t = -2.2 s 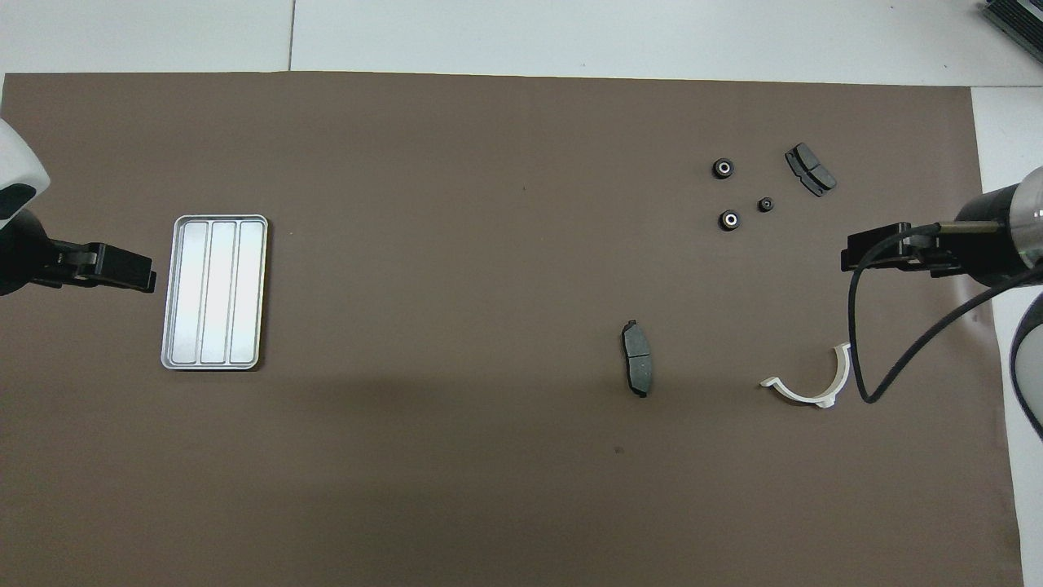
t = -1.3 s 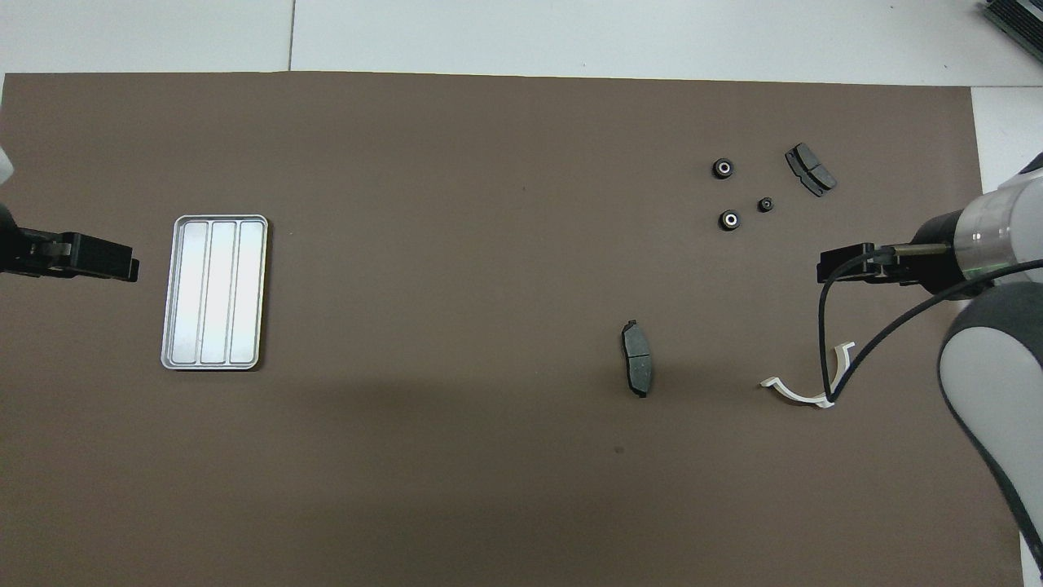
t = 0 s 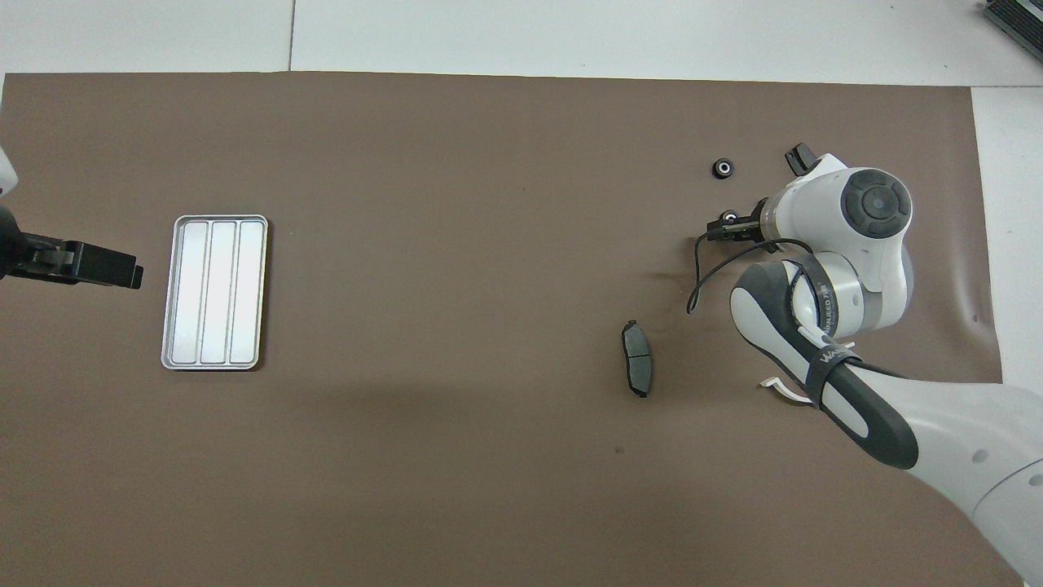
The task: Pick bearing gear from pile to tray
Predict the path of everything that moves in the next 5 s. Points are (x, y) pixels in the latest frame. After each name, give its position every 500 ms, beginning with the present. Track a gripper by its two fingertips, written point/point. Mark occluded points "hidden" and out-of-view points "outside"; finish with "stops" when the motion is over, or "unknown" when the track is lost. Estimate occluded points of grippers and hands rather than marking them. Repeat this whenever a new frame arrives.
black bearing gear: (728, 220) (730, 215) (699, 199) (597, 186) (491, 234) (425, 279) (424, 284) (424, 284) (424, 284) hidden hidden
robot's left gripper: (130, 275)/(39, 266) (123, 278)/(32, 270) (124, 279)/(32, 271) (123, 279)/(32, 271) (128, 286)/(38, 278) (127, 277)/(37, 270) (183, 254)/(104, 267) (382, 241)/(326, 273) (438, 247)/(393, 278) (435, 258)/(401, 282) (427, 267)/(410, 279)
robot's right gripper: (766, 228)/(719, 231) (743, 217)/(720, 217) (727, 208)/(706, 208) (613, 189)/(592, 191) (482, 232)/(461, 239) (438, 281)/(405, 289) (505, 225)/(463, 229) (675, 158)/(633, 162) (752, 141)/(711, 146) (736, 146)/(698, 151) (722, 150)/(688, 154)

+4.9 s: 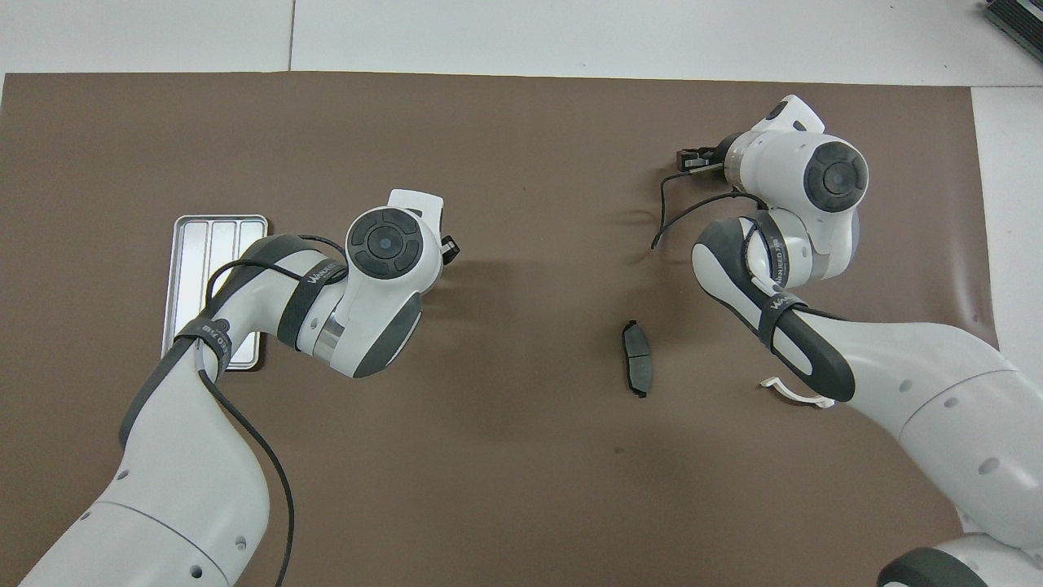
black bearing gear: hidden hidden (248, 265) (209, 310) (224, 329) (230, 328) (230, 328) (230, 328) (230, 328) hidden hidden
black bearing gear: (722, 168) (722, 168) (722, 168) (722, 168) (722, 168) hidden hidden hidden (393, 276) (393, 276) hidden
robot's left gripper: (431, 265)/(407, 282) (401, 252)/(384, 264) (236, 247)/(214, 256) (218, 300)/(197, 306) (232, 310)/(205, 318) (208, 259)/(144, 276) (180, 250)/(107, 267) (231, 262)/(155, 278) (292, 236)/(226, 259) (378, 240)/(323, 265) (410, 265)/(368, 286)
robot's right gripper: (720, 149)/(686, 153) (731, 156)/(696, 160) (737, 161)/(703, 166) (735, 165)/(709, 169) (732, 166)/(712, 169) (700, 163)/(680, 168) (540, 176)/(521, 185) (416, 254)/(392, 264) (443, 261)/(412, 273) (591, 192)/(564, 201) (710, 182)/(683, 190)

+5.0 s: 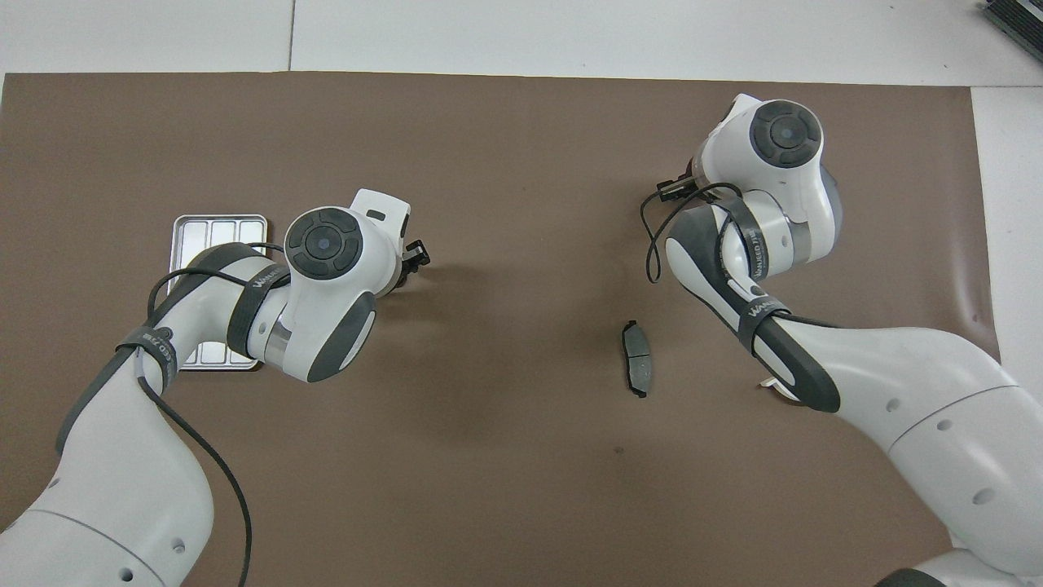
black bearing gear: hidden hidden hidden (228, 256) (151, 300) (184, 315) (192, 321) stops
robot's left gripper: (409, 264)/(368, 285) (408, 267)/(377, 284) (390, 261)/(371, 270) (244, 248)/(220, 257) (157, 302)/(134, 308) (190, 310)/(169, 316) (200, 302)/(145, 316) (159, 270)/(87, 284) (174, 249)/(94, 262) (235, 247)/(158, 262) (251, 226)/(180, 242)
robot's right gripper: (704, 182)/(677, 191) (800, 172)/(772, 183) (808, 172)/(779, 182) (792, 179)/(764, 188) (781, 180)/(754, 188) (780, 193)/(754, 200) (775, 200)/(759, 204) (756, 194)/(742, 198) (644, 188)/(630, 194) (488, 229)/(475, 237) (417, 259)/(401, 267)

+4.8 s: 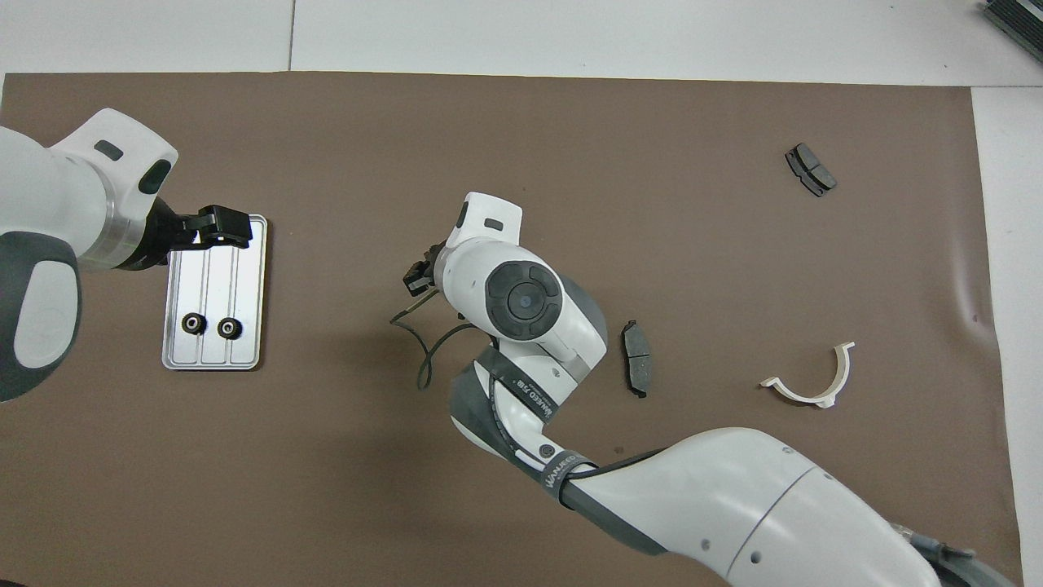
small black bearing gear: hidden hidden hidden hidden hidden hidden (285, 249) (212, 267) (218, 282) stops
robot's left gripper: (239, 237)/(163, 253) (273, 224)/(209, 242) (366, 238)/(311, 262) (421, 257)/(383, 276) (410, 255)/(384, 267) (399, 257)/(387, 263) (269, 229)/(255, 234) (216, 263)/(202, 266) (232, 266)/(195, 272) (231, 255)/(163, 250) (291, 279)/(219, 274)
robot's right gripper: (445, 248)/(432, 256) (410, 267)/(380, 280) (509, 189)/(474, 197) (685, 148)/(648, 151) (782, 190)/(738, 190) (864, 226)/(803, 223) (925, 227)/(838, 221) (1012, 226)/(927, 220) (1028, 226)/(942, 224) (1000, 215)/(916, 216) (966, 223)/(886, 224)

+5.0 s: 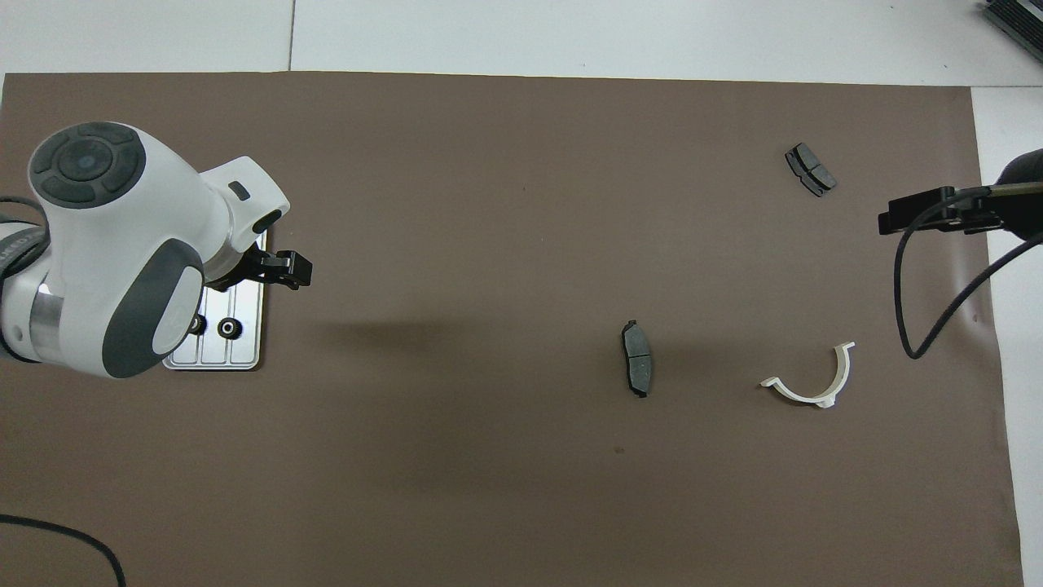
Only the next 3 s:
robot's left gripper: (291, 278)/(219, 274) (217, 253)/(134, 255) (179, 253)/(91, 254) (171, 272)/(84, 269) (149, 273)/(62, 272) (137, 280)/(47, 278) (135, 282)/(45, 280)

